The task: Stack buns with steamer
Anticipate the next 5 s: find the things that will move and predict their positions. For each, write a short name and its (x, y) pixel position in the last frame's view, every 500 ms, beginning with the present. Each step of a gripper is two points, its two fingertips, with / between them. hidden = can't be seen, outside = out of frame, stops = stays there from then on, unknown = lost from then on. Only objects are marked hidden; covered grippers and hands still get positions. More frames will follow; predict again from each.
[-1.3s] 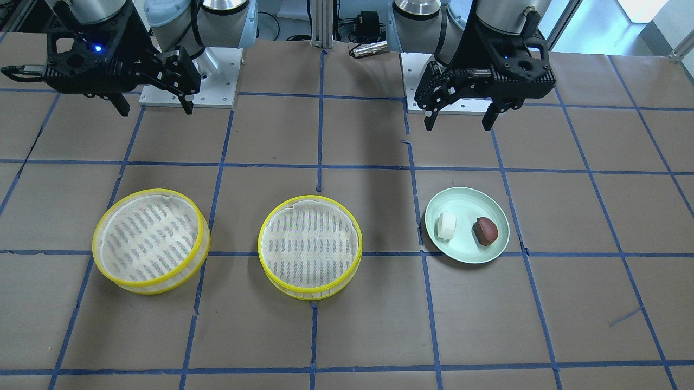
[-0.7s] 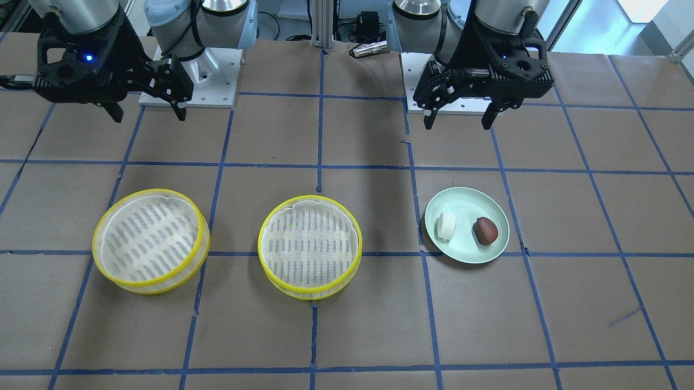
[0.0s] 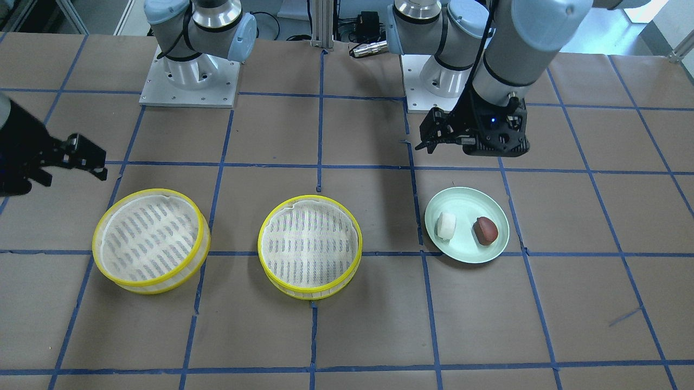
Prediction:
yellow-rimmed steamer tray: (151, 241) (151, 241) (151, 241) (151, 241) (144, 239) (142, 238) (162, 235) (183, 232) (233, 231) (285, 231) (295, 233)
white bun: (446, 226) (446, 226) (446, 226) (446, 226) (436, 233) (412, 240) (344, 244) (276, 247) hidden hidden hidden
robot's left gripper: (476, 151)/(430, 149) (467, 192)/(429, 191) (462, 207)/(426, 206) (452, 216)/(434, 214) (450, 223)/(448, 223) (405, 230)/(403, 230) (328, 225)/(324, 225) (350, 227)/(319, 224) (446, 235)/(406, 231) (504, 229)/(467, 223) (501, 231)/(475, 227)
robot's right gripper: (106, 174)/(55, 179) (95, 226)/(48, 234) (110, 233)/(70, 237) (117, 231)/(93, 230) (101, 231)/(97, 231) (89, 234)/(85, 234) (105, 229)/(101, 229) (134, 224)/(129, 224) (183, 217)/(179, 216) (244, 214)/(240, 213) (258, 220)/(254, 219)

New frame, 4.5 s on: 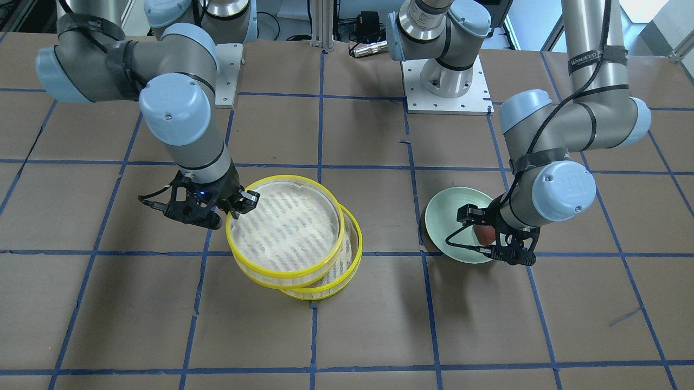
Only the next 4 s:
yellow-rimmed steamer tray: (285, 231) (295, 233) (304, 235) stops
brown bun: (486, 231) (487, 233) (488, 236) (445, 236) (389, 236) (332, 236) (297, 242) (273, 250) (272, 250)
robot's left gripper: (504, 229)/(467, 223) (501, 231)/(475, 227) (491, 231)/(487, 230) (439, 219)/(435, 219) (352, 209)/(349, 210) (354, 200)/(320, 206) (364, 188)/(322, 193) (418, 137)/(369, 137) (473, 120)/(419, 119)
robot's right gripper: (244, 214)/(240, 213) (258, 220)/(254, 219) (260, 220)/(257, 219) (261, 218)/(257, 216) (261, 217)/(256, 215) (266, 218)/(249, 214) (244, 215)/(202, 204) (193, 169)/(143, 161) (186, 104)/(129, 100)

